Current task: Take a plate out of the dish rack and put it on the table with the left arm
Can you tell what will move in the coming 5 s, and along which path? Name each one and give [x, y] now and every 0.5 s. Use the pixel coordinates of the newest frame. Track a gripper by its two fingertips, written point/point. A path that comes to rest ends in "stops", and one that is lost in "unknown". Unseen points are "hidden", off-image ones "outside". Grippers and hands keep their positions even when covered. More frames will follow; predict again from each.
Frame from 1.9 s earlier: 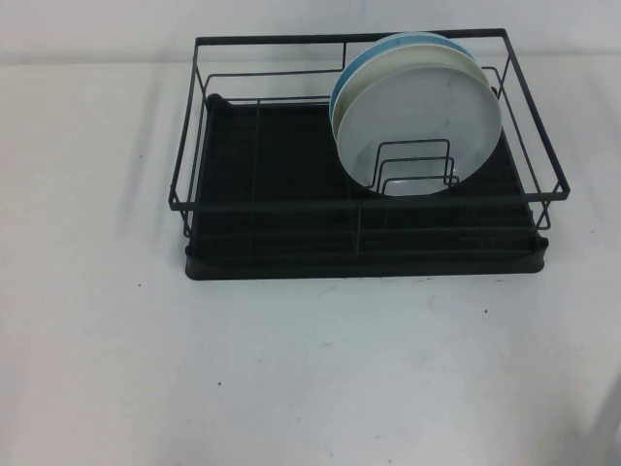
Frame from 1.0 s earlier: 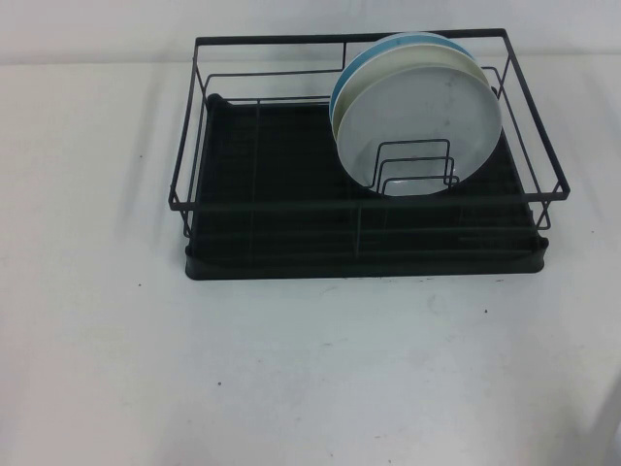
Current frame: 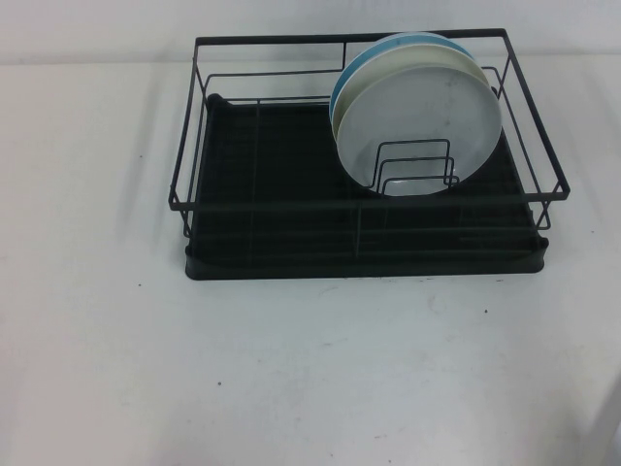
robot's left gripper: outside outside outside outside outside outside outside outside outside [114, 89]/[114, 89] [325, 115]/[325, 115]

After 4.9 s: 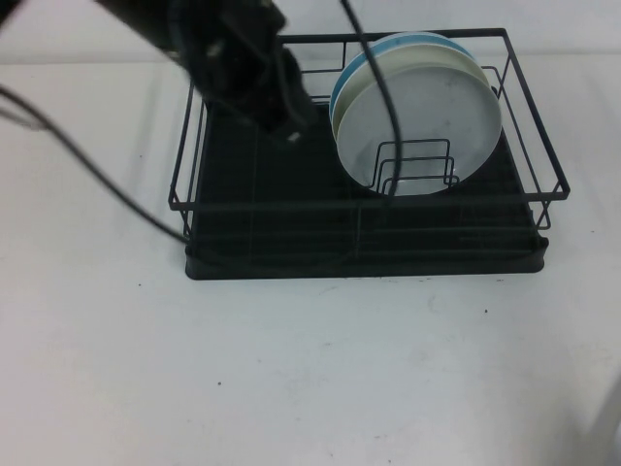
grey plate: [419, 130] [419, 130] [419, 130] [421, 131] [432, 69] [400, 68] [368, 182] [355, 326] [350, 355] stops
robot's left gripper: [306, 116]/[306, 116] [359, 49]/[378, 84] [398, 59]/[415, 95] [398, 78]/[414, 105] [405, 43]/[409, 50] outside [316, 191]/[321, 191] [291, 335]/[296, 334] [275, 322]/[293, 319] [235, 241]/[248, 244] [84, 236]/[85, 236]

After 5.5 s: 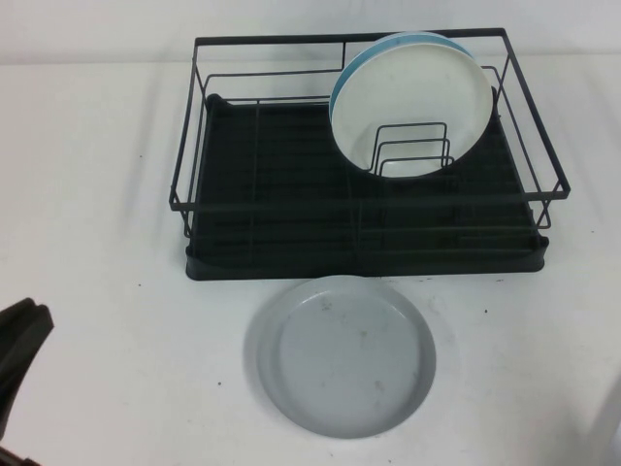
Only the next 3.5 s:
robot's left gripper: [42, 313]/[43, 313] [28, 313]/[29, 313] [19, 404]/[19, 404] [56, 441]/[57, 442] [43, 452]/[44, 452] [41, 449]/[42, 449] [7, 446]/[7, 446] [17, 447]/[17, 447]

